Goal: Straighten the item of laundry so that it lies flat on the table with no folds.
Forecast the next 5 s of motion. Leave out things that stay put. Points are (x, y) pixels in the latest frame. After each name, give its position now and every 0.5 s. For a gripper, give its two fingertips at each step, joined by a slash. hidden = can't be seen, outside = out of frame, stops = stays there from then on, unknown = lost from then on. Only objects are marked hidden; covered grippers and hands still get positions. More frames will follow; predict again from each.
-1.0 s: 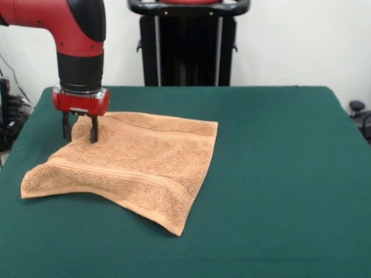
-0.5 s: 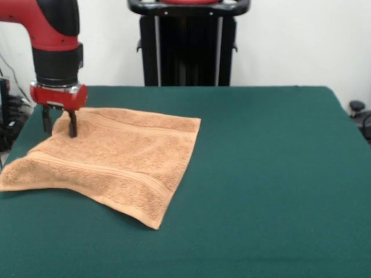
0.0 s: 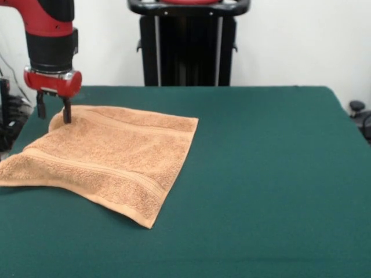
gripper: (66, 124)/(48, 120) (68, 122)/(50, 118) (93, 124)/(74, 121) (125, 131)/(106, 129) (151, 142)/(132, 141) (150, 142)/(132, 141) (150, 143)/(132, 139) (150, 143)/(133, 138) (151, 143)/(135, 136) (151, 143)/(136, 135) (151, 143)/(138, 134)

